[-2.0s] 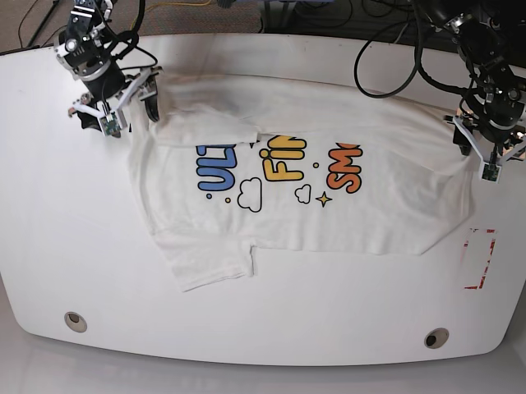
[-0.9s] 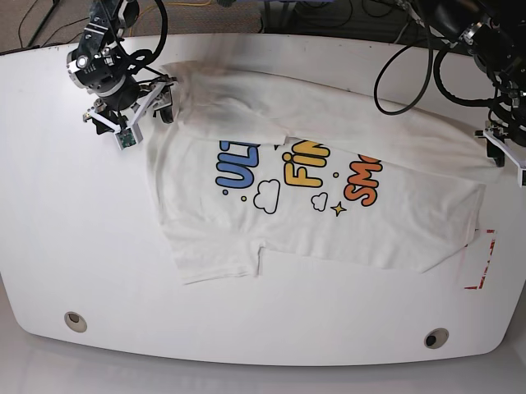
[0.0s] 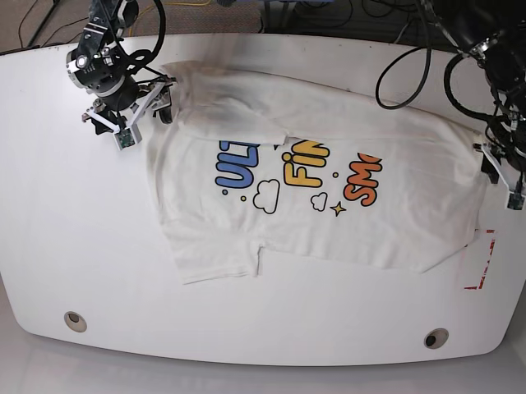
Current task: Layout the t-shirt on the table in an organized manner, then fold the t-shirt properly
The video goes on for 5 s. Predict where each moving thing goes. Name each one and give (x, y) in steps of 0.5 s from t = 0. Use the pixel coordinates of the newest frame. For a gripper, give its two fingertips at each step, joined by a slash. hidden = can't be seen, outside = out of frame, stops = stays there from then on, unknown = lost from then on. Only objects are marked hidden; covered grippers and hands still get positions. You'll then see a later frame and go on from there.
white printed t-shirt: (311, 175) (311, 175) (311, 175) (310, 175) (309, 176) (305, 170) (301, 166) (305, 170) (314, 175) (319, 176) (319, 176)
robot's left gripper: (524, 194)/(497, 187) outside/(505, 180) (504, 158)/(478, 154) (483, 160)/(459, 157) (486, 161)/(462, 158) (495, 148)/(471, 144) (503, 140)/(478, 133) (519, 153)/(495, 145) outside/(505, 169) (524, 189)/(500, 181) (524, 185)/(500, 177)
robot's right gripper: (167, 125)/(134, 136) (180, 122)/(147, 133) (183, 104)/(151, 115) (188, 96)/(157, 106) (180, 102)/(166, 106) (152, 102)/(148, 103) (130, 105)/(126, 107) (127, 110)/(123, 111) (124, 111)/(120, 112) (125, 110)/(121, 112) (162, 107)/(143, 115)

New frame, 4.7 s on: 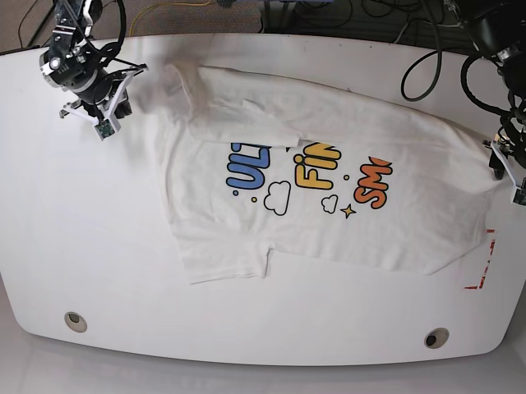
white printed t-shirt: (319, 176) (319, 176) (319, 176) (319, 176) (305, 170) (286, 161) (278, 158) stops
robot's left gripper: (524, 190)/(501, 181) (523, 182)/(498, 173) (522, 175)/(497, 166) (522, 176)/(498, 167) (522, 177)/(498, 168) (519, 147)/(493, 141) (508, 112)/(482, 110) (491, 114)/(465, 112) (477, 128)/(450, 124) (493, 140)/(468, 136) outside/(509, 162)
robot's right gripper: (132, 116)/(128, 118) (176, 102)/(154, 111) (178, 104)/(155, 112) (183, 99)/(162, 106) (167, 97)/(165, 98) (128, 94)/(126, 95) (127, 95)/(125, 96) (137, 95)/(135, 96) stops

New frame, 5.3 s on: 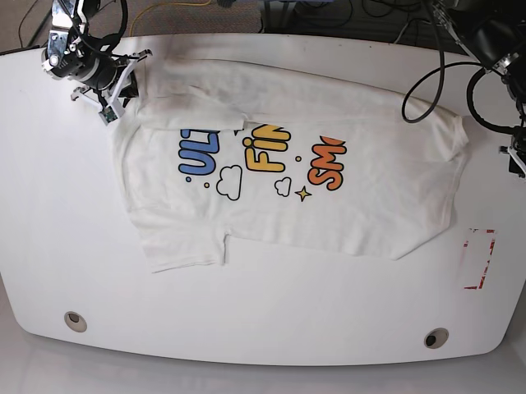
white printed t-shirt: (280, 161) (280, 161) (280, 161) (280, 161) (282, 162) (285, 166) (289, 170) stops
robot's left gripper: outside/(521, 178) (493, 159)/(466, 154) (464, 150)/(438, 145) (460, 148)/(440, 145) (455, 148)/(454, 148) (480, 166)/(479, 166) (497, 185)/(496, 185) (497, 197)/(488, 194) (518, 208)/(492, 199) (516, 210)/(488, 201) (468, 181)/(444, 172)
robot's right gripper: (138, 96)/(136, 97) (138, 96)/(136, 97) (142, 96)/(140, 97) (142, 96)/(140, 97) (142, 96)/(140, 97) (142, 96)/(140, 97) (143, 96)/(141, 97) (143, 96)/(141, 97) (143, 96)/(141, 97) (143, 109)/(140, 110) (153, 112)/(133, 124)

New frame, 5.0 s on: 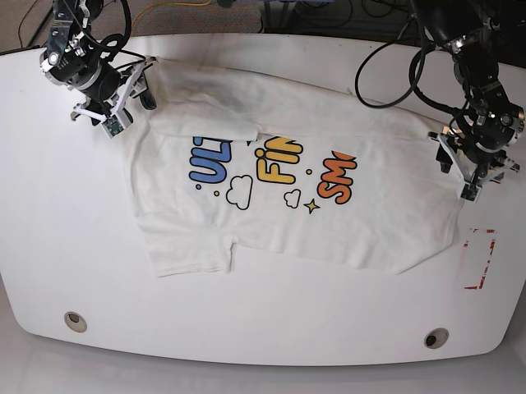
white printed t-shirt: (289, 171) (290, 171) (291, 169) (290, 163) (288, 142) (289, 133) (293, 132) (288, 134) stops
robot's left gripper: (468, 181)/(444, 172) (460, 161)/(439, 154) (460, 162)/(439, 155) (465, 140)/(444, 134) (459, 102)/(437, 96) (471, 91)/(443, 83) (482, 109)/(450, 100) (491, 115)/(459, 107) (495, 121)/(463, 113) (502, 141)/(470, 135) (511, 155)/(479, 150)
robot's right gripper: (153, 112)/(133, 124) (156, 109)/(136, 120) (161, 101)/(151, 105) (144, 101)/(143, 101) (130, 90)/(129, 91) (142, 81)/(122, 92) (127, 98)/(101, 112) (123, 139)/(96, 151) (115, 112)/(88, 123) (123, 166)/(97, 175) (124, 211)/(101, 214)

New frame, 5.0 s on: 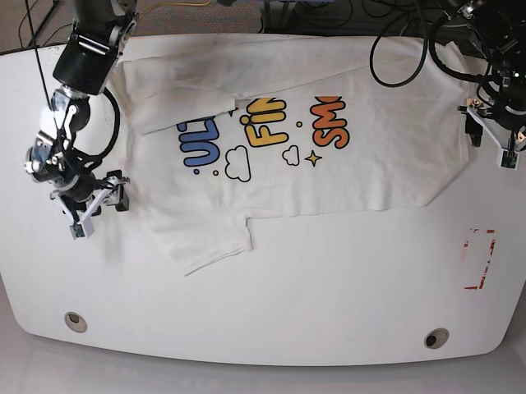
robot's left gripper: (511, 155)/(479, 150) (518, 155)/(486, 149) outside/(497, 147) outside/(509, 137) (519, 149)/(494, 154) (496, 161)/(472, 167) (472, 181)/(448, 185) (448, 186)/(424, 187) (427, 187)/(421, 186) (423, 196)/(422, 196) (433, 213)/(433, 213)
robot's right gripper: (124, 211)/(101, 214) (144, 222)/(122, 223) (169, 222)/(148, 221) (169, 220)/(164, 220) (167, 219)/(165, 219) (182, 212)/(180, 212) (183, 212)/(180, 212) (182, 211)/(180, 212) (182, 211)/(180, 212) (181, 212)/(179, 212) (167, 210)/(165, 211)

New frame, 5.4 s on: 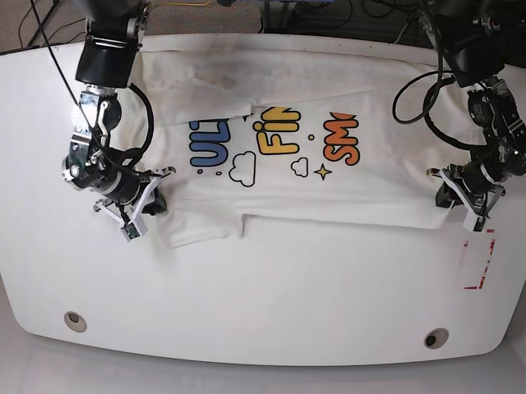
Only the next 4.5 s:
white printed t-shirt: (299, 141) (299, 127) (299, 112) (298, 98) (298, 96) (299, 96) (299, 96) (299, 96) (295, 104) (288, 136)
robot's left gripper: (441, 208)/(440, 208) (444, 190)/(443, 190) (448, 160)/(447, 159) (457, 135)/(456, 135) (475, 136)/(449, 125) (491, 154)/(462, 140) (485, 128)/(457, 114) (475, 102)/(449, 92) (464, 119)/(439, 109) (455, 147)/(430, 138)
robot's right gripper: (161, 211)/(159, 212) (145, 192)/(143, 193) (144, 160)/(141, 162) (149, 128)/(145, 130) (148, 119)/(123, 131) (165, 142)/(140, 153) (176, 117)/(151, 127) (171, 107)/(147, 115) (164, 119)/(149, 123) (155, 139)/(140, 143)

